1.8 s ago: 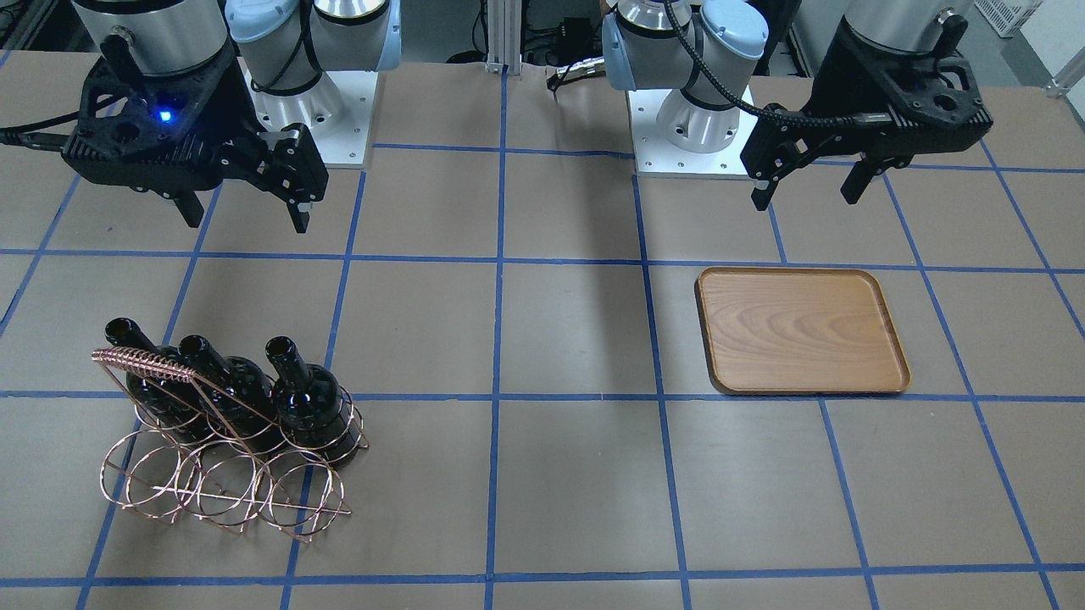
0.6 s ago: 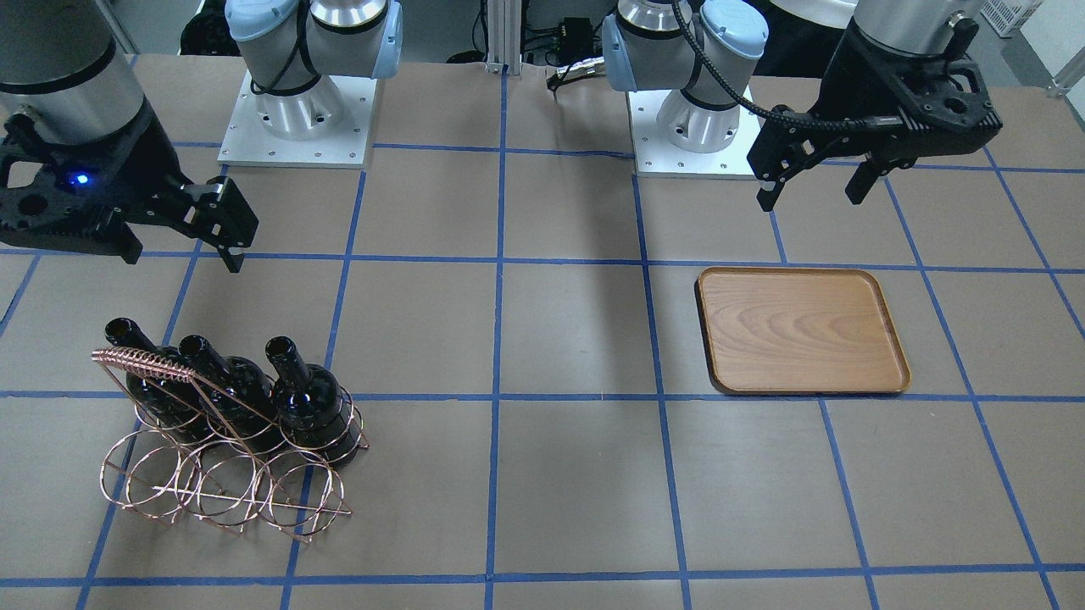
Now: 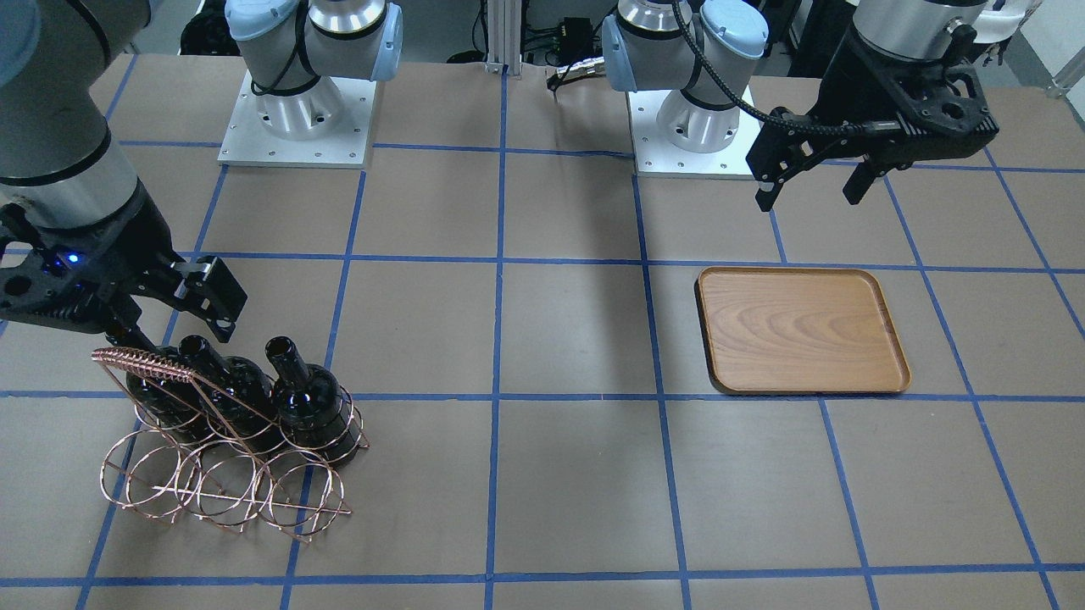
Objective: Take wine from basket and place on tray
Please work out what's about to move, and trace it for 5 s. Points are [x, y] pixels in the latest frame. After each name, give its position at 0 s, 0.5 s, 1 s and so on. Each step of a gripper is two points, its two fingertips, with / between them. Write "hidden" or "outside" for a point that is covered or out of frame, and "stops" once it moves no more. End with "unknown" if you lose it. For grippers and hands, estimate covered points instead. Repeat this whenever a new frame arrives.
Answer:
dark wine bottle: [239, 396] [239, 396] [239, 396] [239, 396] [239, 395] [291, 345] [357, 283] [429, 256] [507, 310] [516, 317] [523, 323]
robot's right gripper: [203, 331]/[111, 315] [211, 354]/[140, 342] [211, 359]/[154, 349] [201, 358]/[171, 353] [190, 342]/[159, 337] [158, 213]/[122, 206] [275, 142]/[241, 135] [449, 191]/[420, 183] [519, 255]/[492, 248] [538, 276]/[513, 269] [536, 282]/[512, 275]

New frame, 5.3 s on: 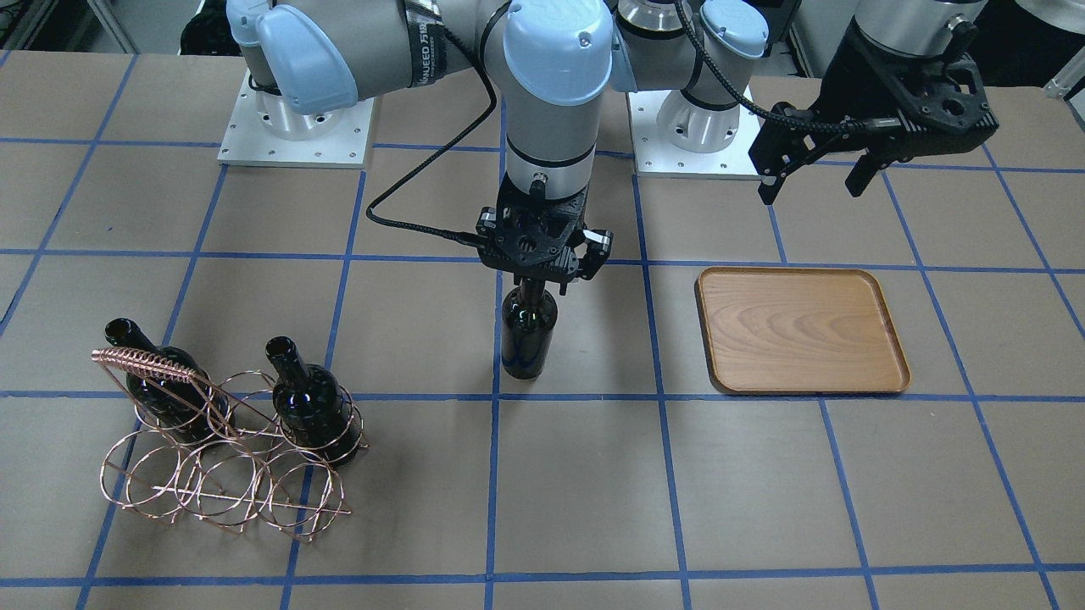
dark wine bottle: [527, 327] [527, 327] [527, 327] [527, 327] [527, 327] [537, 328] [555, 329] [605, 320] [736, 283] [826, 261] [829, 271]
robot's left gripper: [847, 195]/[767, 201] [835, 205]/[758, 213] [719, 228]/[645, 241] [616, 237]/[544, 252] [570, 272]/[498, 285] [557, 292]/[496, 300] [541, 298]/[516, 300] [628, 297]/[601, 296] [779, 236]/[752, 231] [884, 243]/[859, 239] [881, 257]/[858, 254]
robot's right gripper: [549, 291]/[512, 283] [489, 267]/[401, 258] [317, 190]/[213, 187] [275, 180]/[170, 175] [279, 187]/[177, 182] [282, 191]/[181, 186] stops

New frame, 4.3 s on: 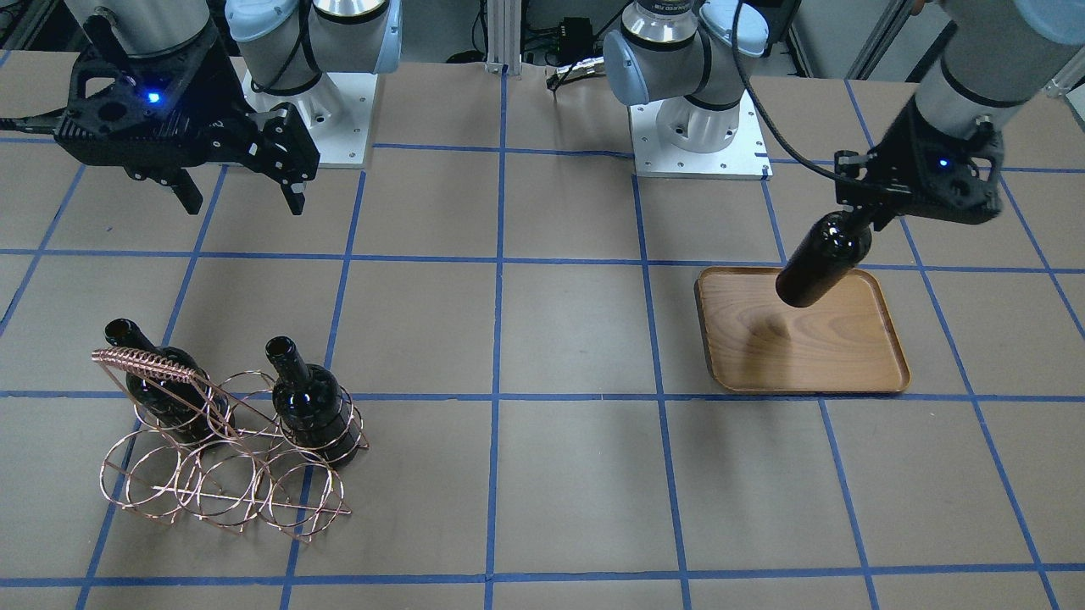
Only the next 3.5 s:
dark wine bottle: [826, 258] [828, 267] [830, 277] [829, 281] stops
robot's left gripper: [867, 232]/[840, 228] [885, 255]/[861, 252] [880, 262]/[856, 259] [882, 266]/[854, 261] [911, 257]/[846, 250] [853, 207]/[773, 207] [783, 228]/[700, 229] [790, 241]/[703, 237]

